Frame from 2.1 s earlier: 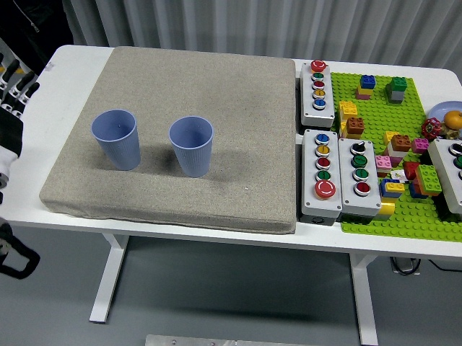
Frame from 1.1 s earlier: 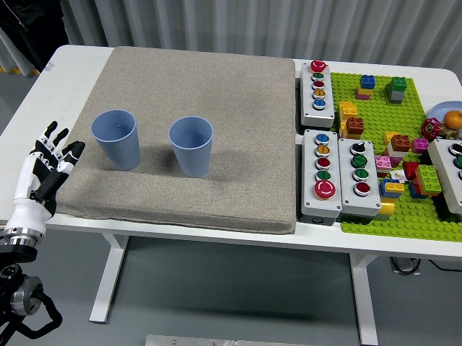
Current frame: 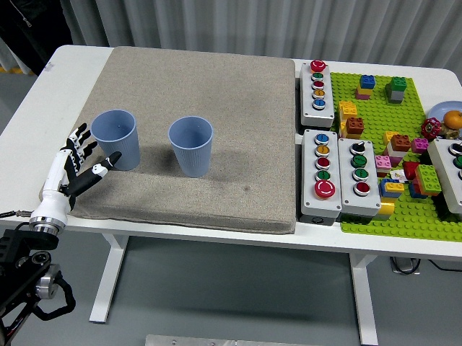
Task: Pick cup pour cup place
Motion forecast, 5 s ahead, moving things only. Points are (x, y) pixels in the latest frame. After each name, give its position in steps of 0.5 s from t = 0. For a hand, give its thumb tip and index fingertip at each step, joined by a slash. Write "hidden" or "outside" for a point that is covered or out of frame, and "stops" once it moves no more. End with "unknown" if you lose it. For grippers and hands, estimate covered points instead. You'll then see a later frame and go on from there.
blue plastic cup: (118, 138) (118, 138) (118, 138) (118, 138) (118, 138) (118, 138) (118, 138) (118, 139) (118, 139) (124, 129) (136, 112)
white five-fingered robot hand: (119, 154)/(85, 125) (126, 150)/(91, 121) (129, 150)/(94, 122) (131, 150)/(96, 124) (136, 147)/(100, 123) (139, 145)/(103, 122) (141, 143)/(106, 122) (140, 144)/(108, 124) (138, 143)/(107, 124) (146, 136)/(115, 113) (158, 126)/(127, 94)

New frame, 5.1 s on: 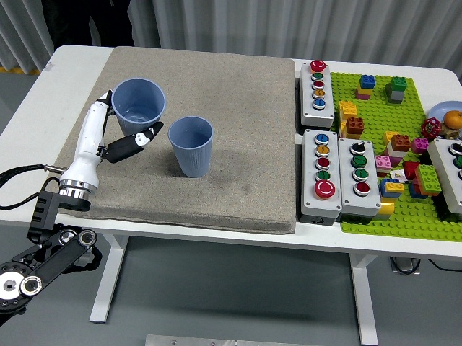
blue plastic cup: (139, 109) (150, 104) (154, 102) (158, 100) (161, 101) (162, 98) (163, 94) stops
white five-fingered robot hand: (161, 124)/(130, 90) (169, 124)/(147, 81) (171, 126)/(156, 79) (172, 126)/(163, 76) (172, 126)/(168, 76) (171, 123)/(171, 73) (170, 118)/(172, 68) (170, 118)/(173, 68) (169, 116)/(172, 65) (168, 118)/(172, 68) (170, 118)/(173, 69)

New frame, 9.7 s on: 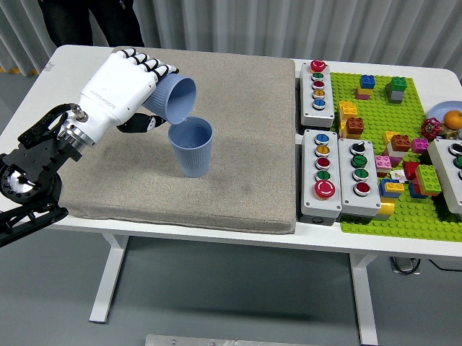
blue plastic cup: (167, 95) (147, 45) (103, 53) (101, 89) (106, 118) (100, 126) (100, 128) (100, 136) stops
white five-fingered robot hand: (168, 118)/(178, 71) (167, 74)/(148, 19) (126, 62)/(95, 37) (125, 91)/(89, 77) (128, 120)/(93, 107) (122, 127)/(88, 115) (122, 129)/(88, 117) (123, 137)/(88, 124) (123, 139)/(89, 126) (124, 142)/(88, 126) (126, 145)/(84, 123)

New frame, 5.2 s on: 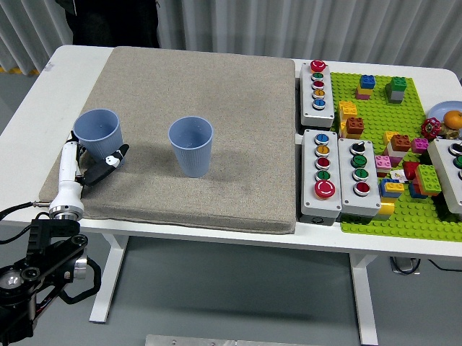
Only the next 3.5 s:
white five-fingered robot hand: (127, 146)/(82, 122) (104, 158)/(54, 126) outside outside outside outside outside outside

